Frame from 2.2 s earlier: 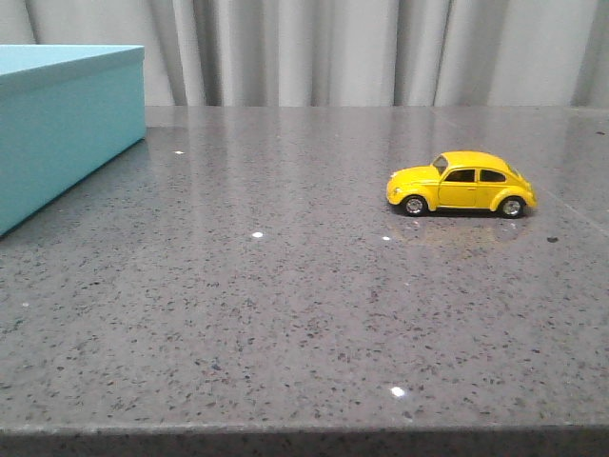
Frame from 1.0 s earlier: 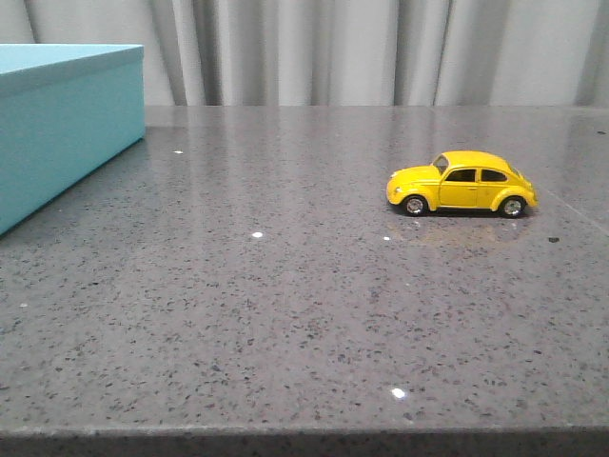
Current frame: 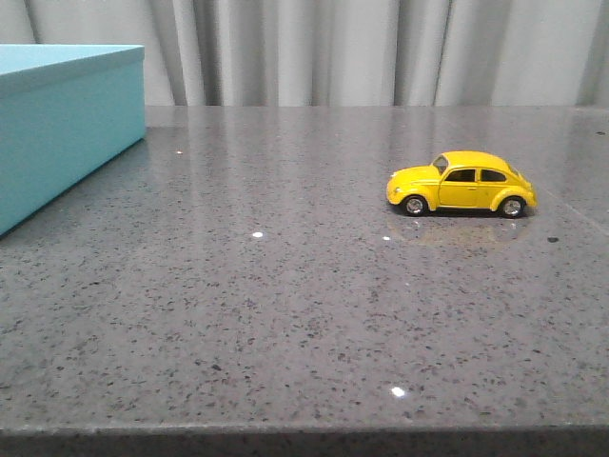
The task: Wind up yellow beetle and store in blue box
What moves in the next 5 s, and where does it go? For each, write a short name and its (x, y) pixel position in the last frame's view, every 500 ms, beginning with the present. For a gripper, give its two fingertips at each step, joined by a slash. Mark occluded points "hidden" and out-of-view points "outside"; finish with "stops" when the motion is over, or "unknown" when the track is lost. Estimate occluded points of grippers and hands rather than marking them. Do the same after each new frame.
yellow toy beetle car: (462, 186) (462, 186) (462, 186) (462, 186) (462, 186) (454, 186) (504, 186) (563, 186) (563, 185) (425, 182) (291, 179)
robot's right gripper: outside outside outside (476, 49)/(545, 64) (414, 122)/(480, 134) (409, 155)/(475, 166) (421, 159)/(486, 165) (522, 151)/(592, 151) (587, 24)/outside outside outside

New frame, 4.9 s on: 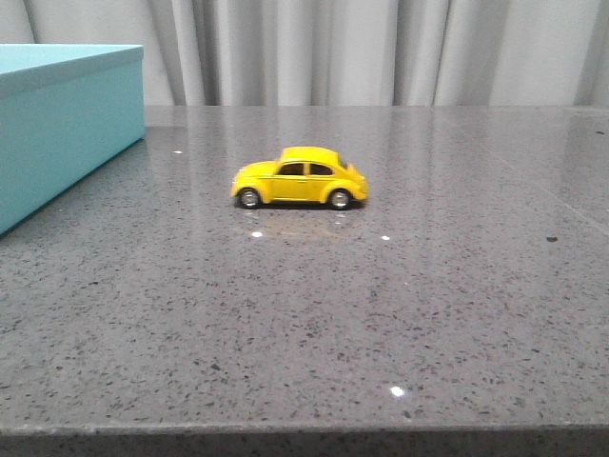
yellow toy beetle car: (300, 179) (257, 178) (257, 178) (257, 178) (257, 178) (258, 178) (268, 134) (278, 70) hidden (2, 66) hidden
robot's left gripper: outside outside outside (234, 65)/(241, 99) (253, 131)/(258, 165) (257, 149)/(261, 176) (261, 138)/(265, 159) outside outside outside outside

